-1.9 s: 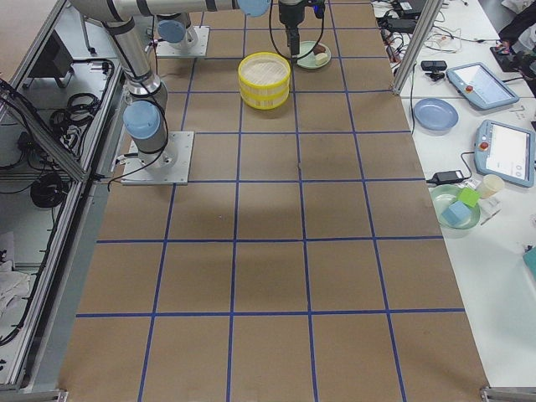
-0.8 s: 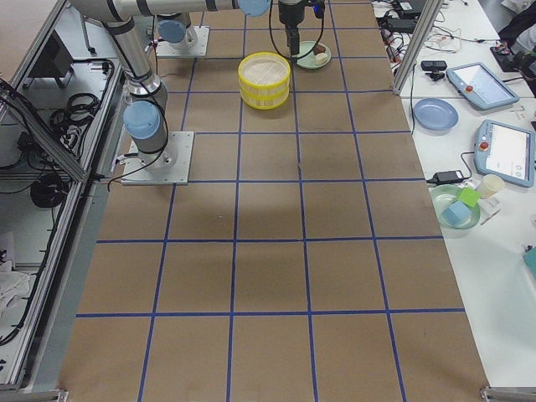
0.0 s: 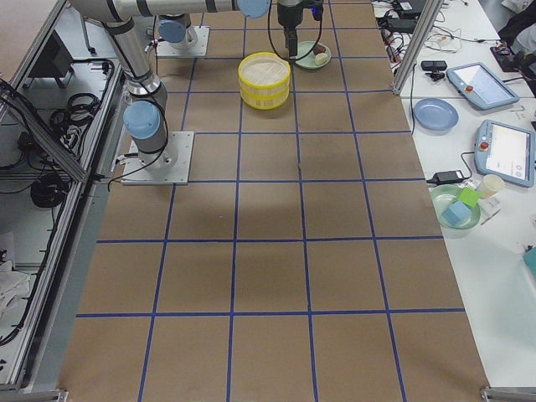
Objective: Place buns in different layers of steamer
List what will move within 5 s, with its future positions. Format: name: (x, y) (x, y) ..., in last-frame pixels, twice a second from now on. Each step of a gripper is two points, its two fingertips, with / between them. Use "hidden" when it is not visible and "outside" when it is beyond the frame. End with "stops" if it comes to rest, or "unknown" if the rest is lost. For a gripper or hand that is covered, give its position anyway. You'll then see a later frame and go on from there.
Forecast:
white bun: (321, 58) (321, 58) (321, 58) (321, 58) (321, 58) (321, 53) (321, 48) (317, 42) hidden hidden hidden
robot's left gripper: (303, 1)/(308, 10) (311, 24)/(321, 30) (313, 43)/(323, 49) (311, 52)/(322, 58) (310, 56)/(321, 61) (314, 60)/(317, 61) (317, 50)/(319, 50) (312, 43)/(313, 44) (287, 56)/(288, 57) (265, 70)/(266, 71) (257, 71)/(261, 76)
robot's right gripper: (289, 49)/(292, 64) (279, 52)/(281, 68) (269, 58)/(269, 73) (258, 75)/(259, 88) (257, 84)/(258, 93) (258, 89)/(258, 91) (269, 83)/(270, 84) (278, 87)/(279, 88) (279, 97)/(280, 98) stops

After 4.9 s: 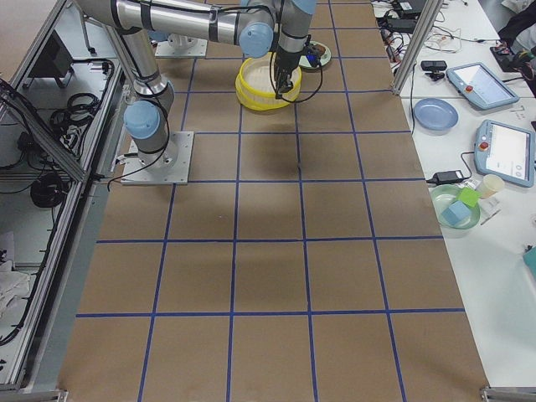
yellow upper steamer layer: (271, 79) (266, 80) (261, 80) (262, 73) (263, 71) (262, 73) stops
brown bun: (319, 49) (319, 49) (319, 49) (319, 49) (319, 49) (319, 49) (319, 49) (319, 50) (318, 46) (315, 37) (312, 28)
robot's left gripper: (258, 72)/(260, 75) (259, 62)/(268, 73) (274, 41)/(282, 52) (294, 22)/(295, 34) (311, 23)/(308, 36) (316, 33)/(313, 46) (316, 42)/(312, 54) (317, 46)/(313, 56) (317, 49)/(316, 52) (316, 44)/(316, 45) (309, 31)/(309, 32)
robot's right gripper: (277, 97)/(278, 98) (274, 98)/(275, 99) (265, 97)/(266, 98) (263, 86)/(263, 88) (263, 84)/(264, 85) (263, 86)/(263, 87) (262, 87)/(262, 88) (263, 88)/(263, 90) stops

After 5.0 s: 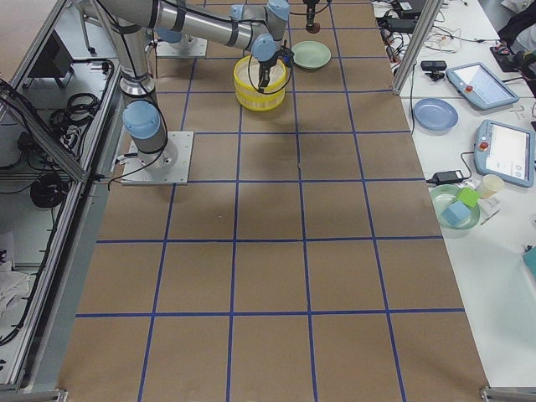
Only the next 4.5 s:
brown bun: (312, 28) (304, 31) (296, 35) (288, 39) (277, 50) (265, 62) (260, 69) (257, 73) stops
robot's left gripper: (309, 31)/(309, 32) (306, 25)/(306, 26) (300, 27)/(300, 28) (285, 43)/(285, 43) (268, 58)/(268, 59) (259, 59)/(265, 65) (261, 52)/(270, 61) (281, 24)/(286, 34) outside/(292, 0) outside
robot's right gripper: (260, 91)/(261, 93) (269, 76)/(271, 87) (292, 54)/(294, 67) (296, 54)/(296, 69) (297, 56)/(299, 73) (297, 52)/(301, 69) (288, 53)/(291, 70) (285, 55)/(288, 72) stops

